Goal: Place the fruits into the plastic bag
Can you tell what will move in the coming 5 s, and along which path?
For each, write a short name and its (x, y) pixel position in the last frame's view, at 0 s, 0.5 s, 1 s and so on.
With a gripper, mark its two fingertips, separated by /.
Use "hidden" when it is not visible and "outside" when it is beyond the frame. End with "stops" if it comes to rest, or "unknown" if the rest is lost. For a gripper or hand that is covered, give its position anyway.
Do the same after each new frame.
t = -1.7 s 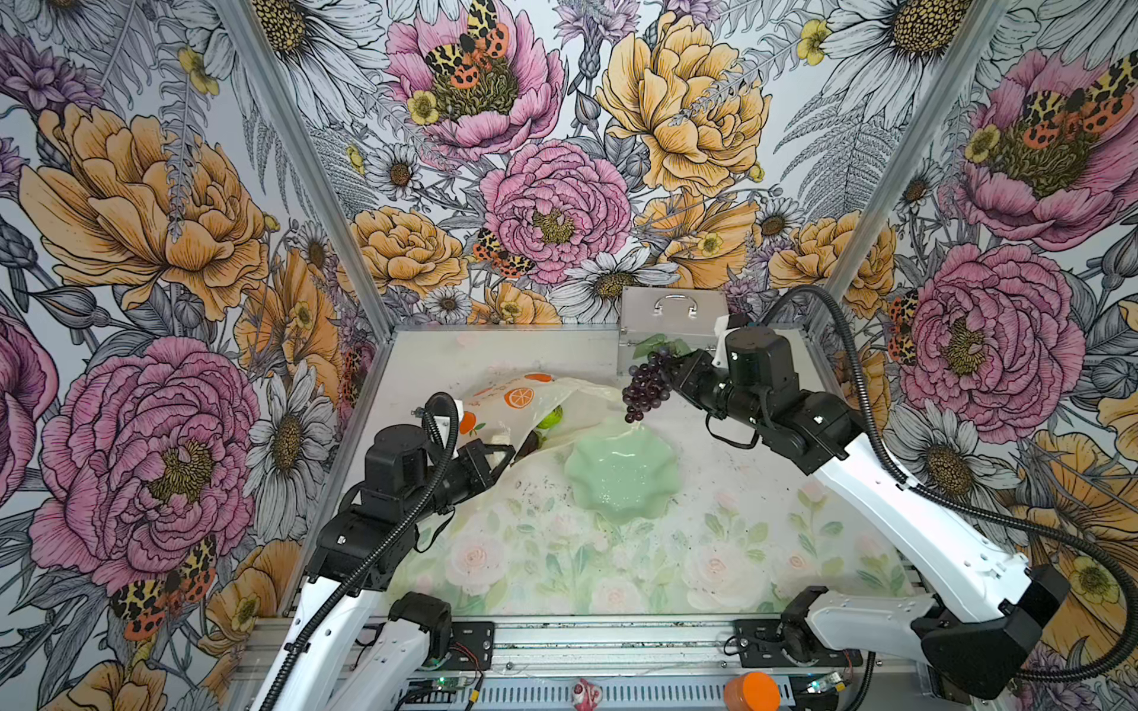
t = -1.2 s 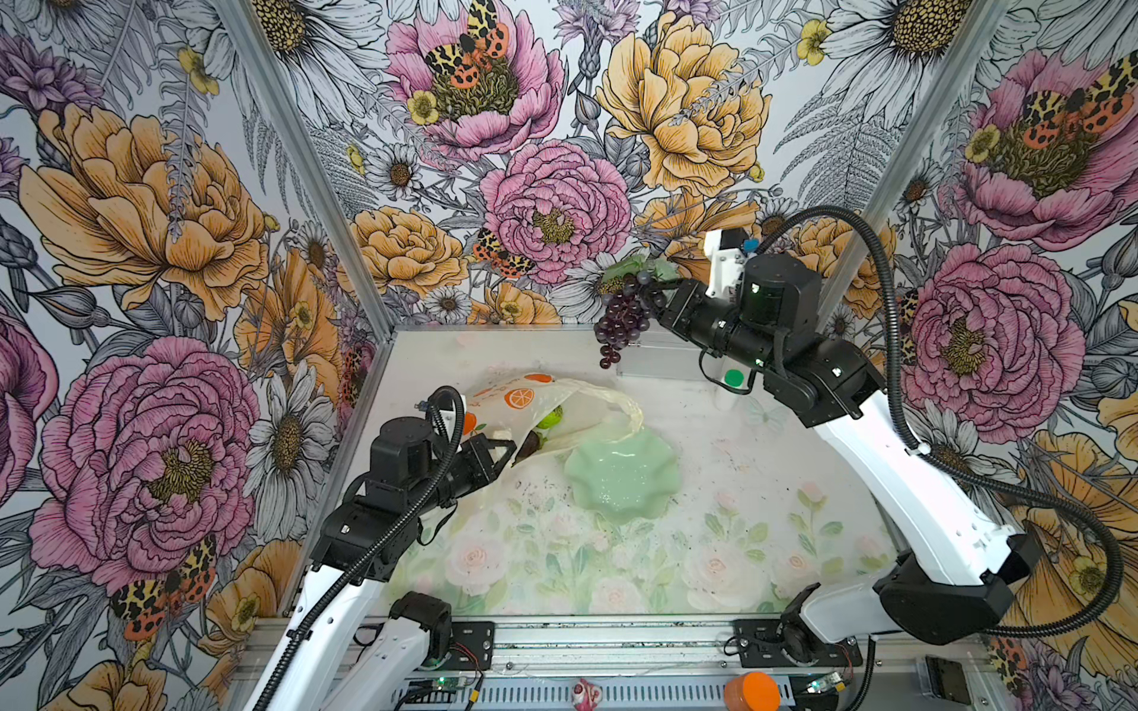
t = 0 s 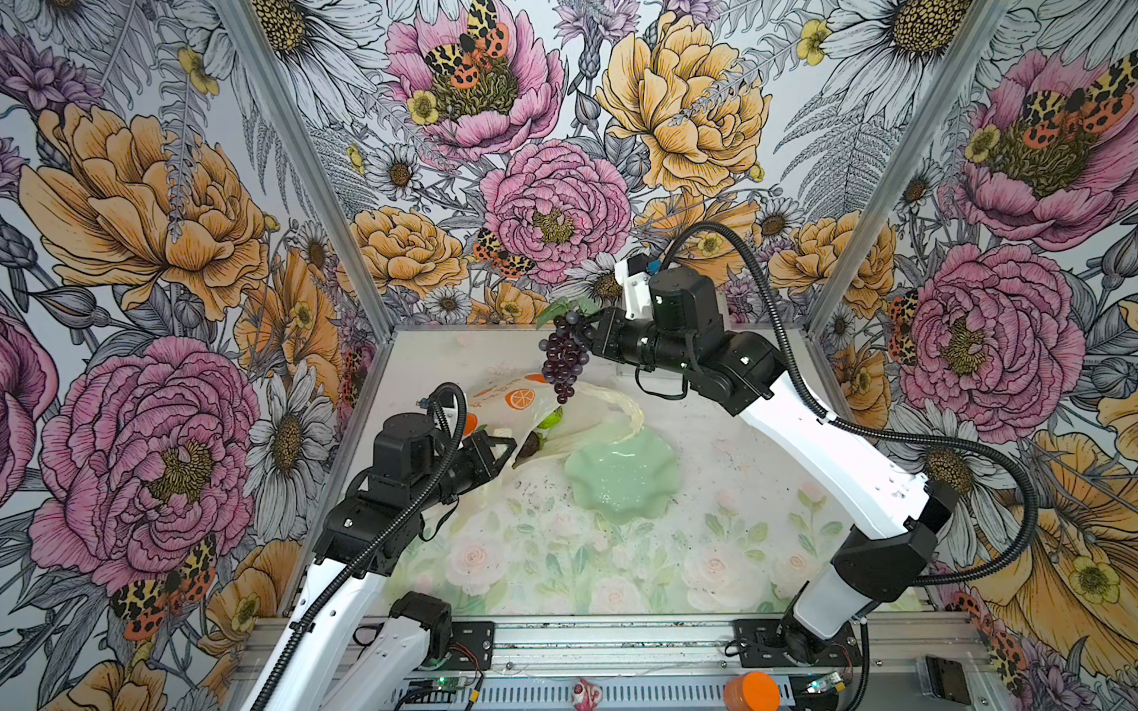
purple grape bunch: (565, 352) (568, 367) (570, 383) (573, 399) (566, 404) (557, 416) (544, 435) (530, 453) (530, 466) stops
pale yellow plastic bag: (533, 421) (533, 421) (533, 421) (533, 421) (533, 421) (533, 422) (532, 425) (530, 428) (532, 437) (529, 440) (526, 445)
green fruit: (548, 416) (548, 416) (548, 416) (548, 416) (548, 416) hidden hidden hidden hidden (550, 443) (551, 441)
robot's right gripper: (571, 327)/(578, 330) (571, 344)/(577, 346) (574, 362)/(581, 364) (579, 381)/(586, 383) (570, 383)/(576, 384) (565, 404)/(570, 406) (556, 435)/(561, 436) (525, 438)/(530, 439) (519, 445)/(523, 446) (536, 401)/(540, 403) (533, 420)/(538, 423)

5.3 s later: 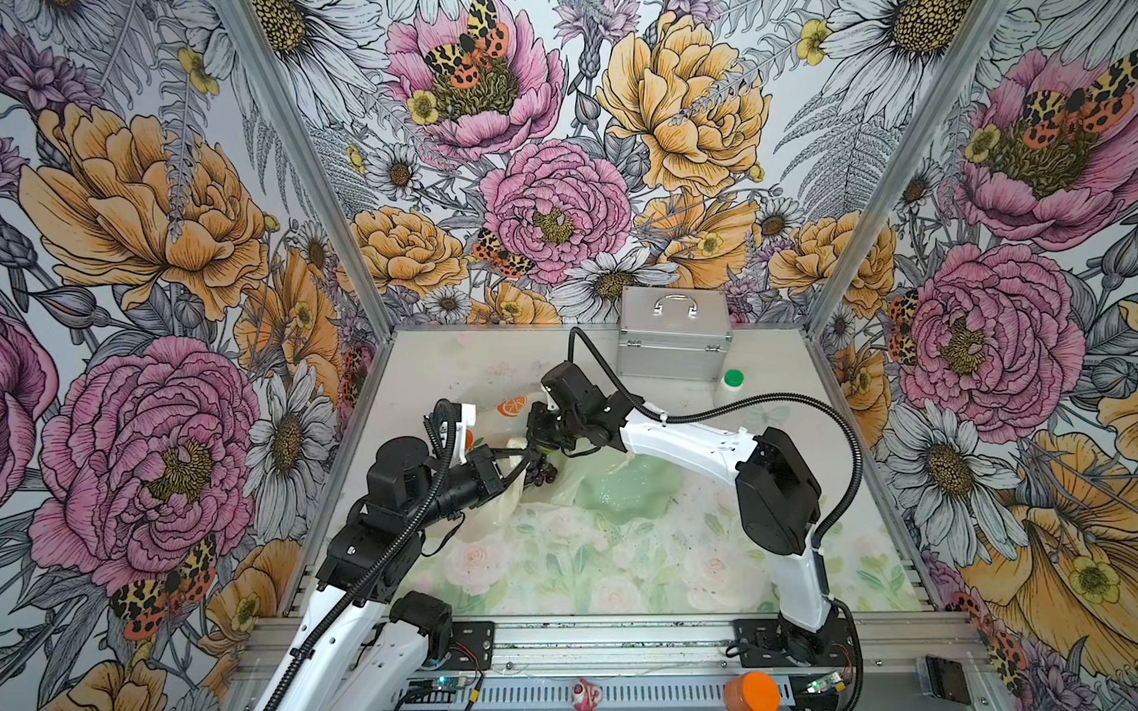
robot's left gripper: (531, 454)/(532, 454) (537, 448)/(537, 447) (538, 444)/(539, 444) (540, 447)/(540, 447) (535, 458)/(535, 457) (531, 455)/(531, 455) (526, 460)/(526, 460) (521, 467)/(521, 467) (519, 473)/(519, 473) (516, 471)/(516, 471) (511, 468)/(511, 467)
robot's right gripper: (519, 434)/(524, 436) (506, 458)/(511, 460) (510, 449)/(516, 451) (523, 432)/(534, 438) (518, 424)/(542, 437) (512, 420)/(548, 438) (511, 424)/(548, 440) (510, 427)/(549, 440) (523, 438)/(568, 445) (570, 445)/(621, 440) (632, 420)/(685, 418)

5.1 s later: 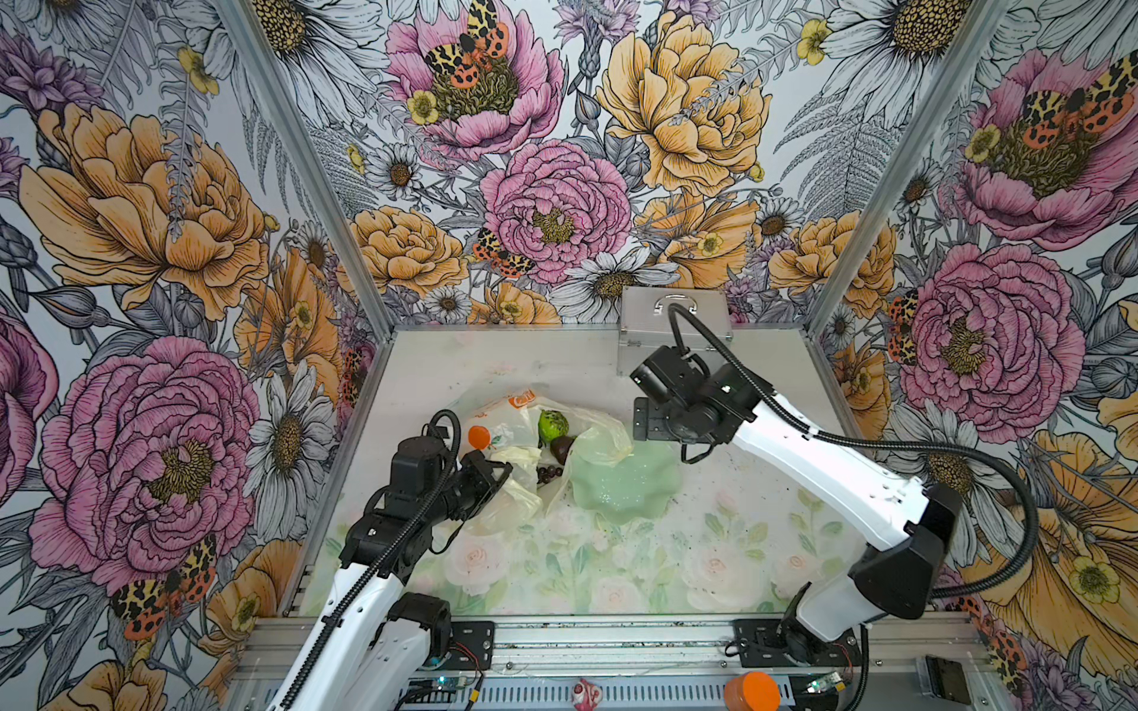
purple grape bunch: (548, 469) (547, 469) (546, 469) (544, 469) (540, 468) (525, 459) hidden hidden hidden hidden hidden
pale yellow plastic bag: (532, 455) (531, 455) (530, 455) (527, 455) (521, 452) (505, 446) (522, 408) (551, 359) stops
robot's left gripper: (510, 468)/(510, 467) (508, 467)/(508, 466) (505, 465)/(505, 464) (502, 466)/(502, 466) (497, 477)/(498, 476) (493, 464)/(494, 463) (471, 404)/(472, 403) (461, 332)/(462, 332) (477, 365)/(478, 365) (473, 352)/(474, 351) (476, 332)/(476, 331)
robot's right gripper: (643, 421)/(695, 424) (622, 452)/(660, 453) (601, 448)/(626, 445) (600, 430)/(600, 430) (574, 412)/(575, 412) (551, 385)/(552, 385) (539, 315)/(539, 315) (589, 259)/(589, 259) (590, 270)/(591, 271) (593, 268)/(593, 268) (597, 260)/(597, 260)

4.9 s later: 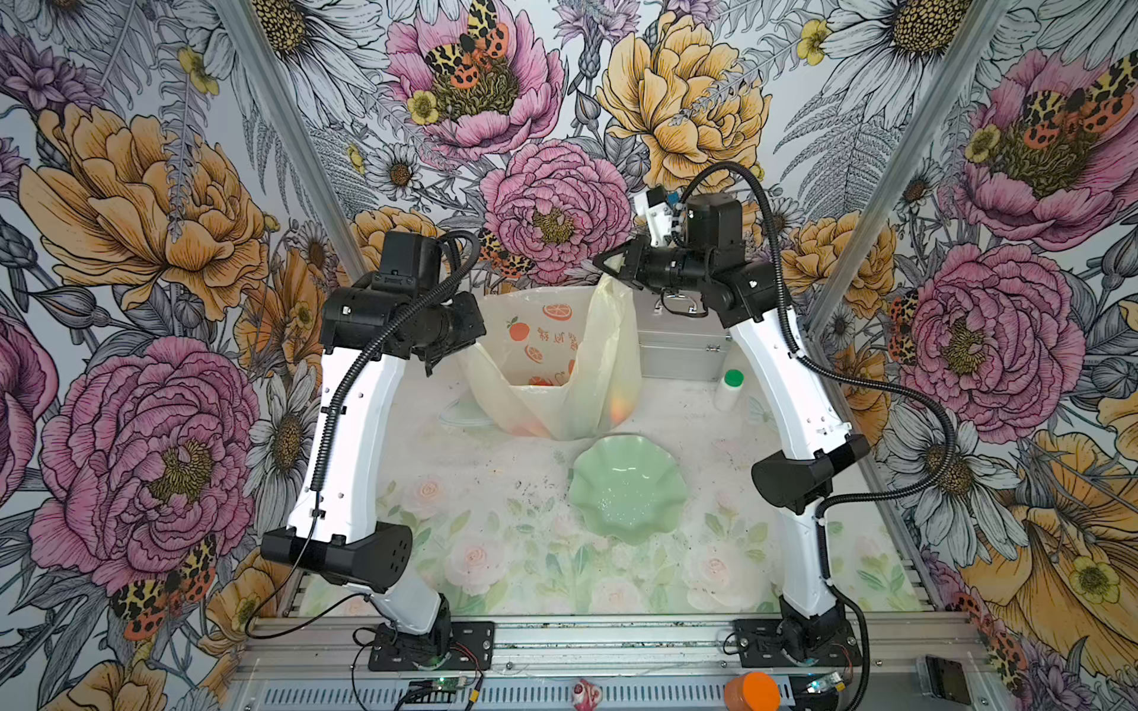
pale yellow plastic bag: (555, 363) (564, 361) (569, 355) (568, 370) (569, 375) stops
robot's left gripper: (475, 331)/(476, 330) (489, 324)/(490, 323) (501, 308)/(501, 308) (510, 310)/(511, 310) (514, 331)/(514, 331) (519, 348)/(519, 348) (524, 341)/(524, 341) (533, 339)/(533, 339) (530, 330)/(530, 330) stops
robot's right gripper: (597, 260)/(597, 260) (601, 266)/(602, 267) (613, 263)/(613, 263) (612, 271)/(613, 272) (609, 289)/(610, 289) (609, 293)/(609, 293) (608, 309)/(609, 309) (607, 312)/(608, 312) (606, 302)/(606, 303) (599, 300)/(599, 300) (592, 304)/(603, 309)

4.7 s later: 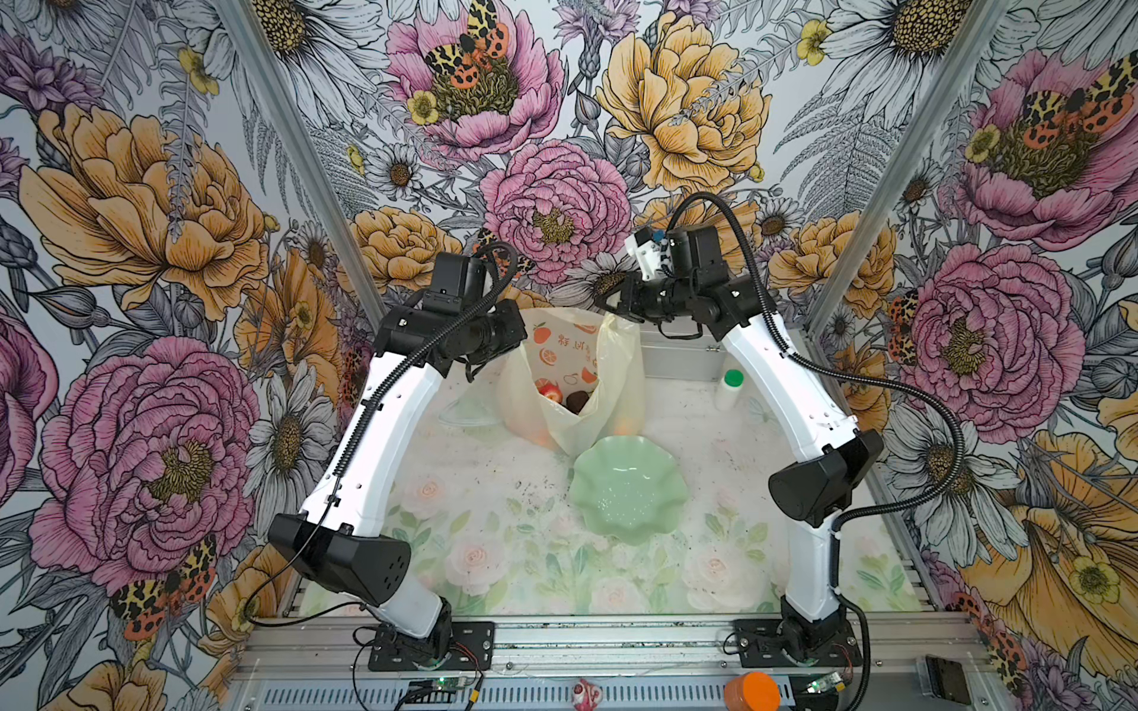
robot's left gripper: (523, 332)/(524, 332) (516, 340)/(527, 334) (487, 345)/(526, 321) (471, 337)/(515, 312) (447, 341)/(492, 317) (424, 365)/(470, 340) (409, 393)/(456, 367) (383, 422)/(432, 395) (384, 432)/(433, 407) stops
robot's right gripper: (597, 301)/(599, 302) (589, 309)/(606, 316) (588, 306)/(616, 316) (606, 297)/(641, 311) (640, 290)/(677, 305) (680, 305)/(723, 314) (708, 342)/(756, 343) (725, 362)/(774, 363) (743, 391)/(790, 398) (746, 394)/(791, 400) (744, 402)/(787, 407)

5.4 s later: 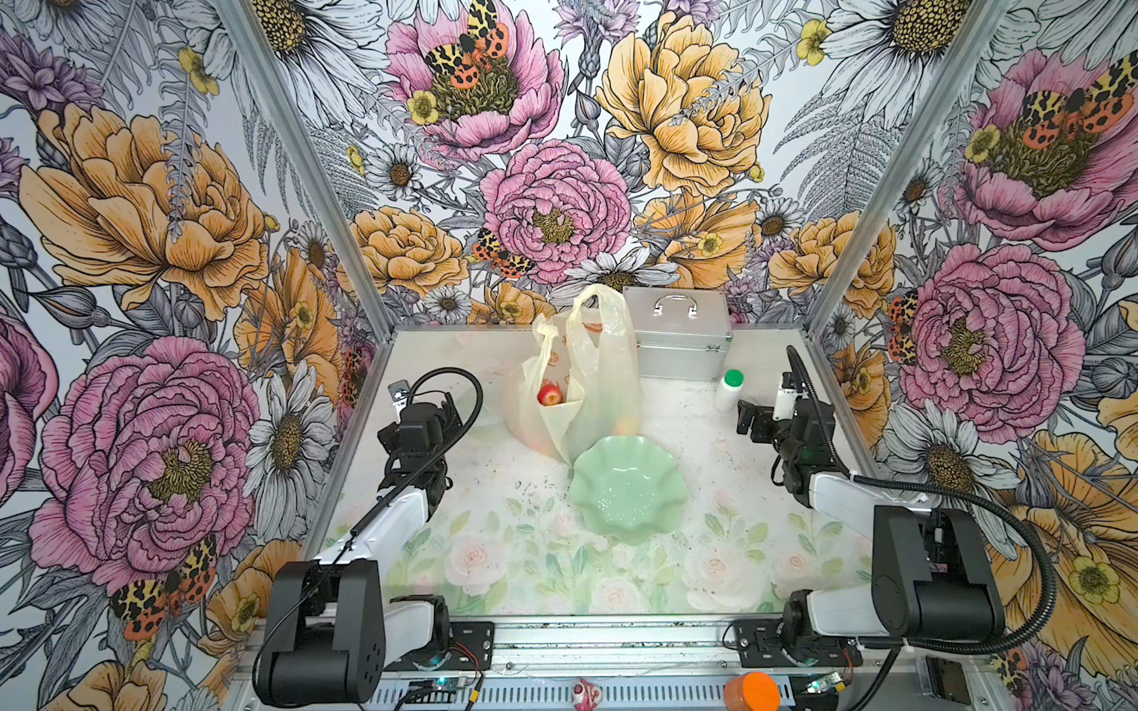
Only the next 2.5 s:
robot's left gripper: (398, 423)/(443, 405) (405, 425)/(449, 408) (421, 417)/(465, 407) stops

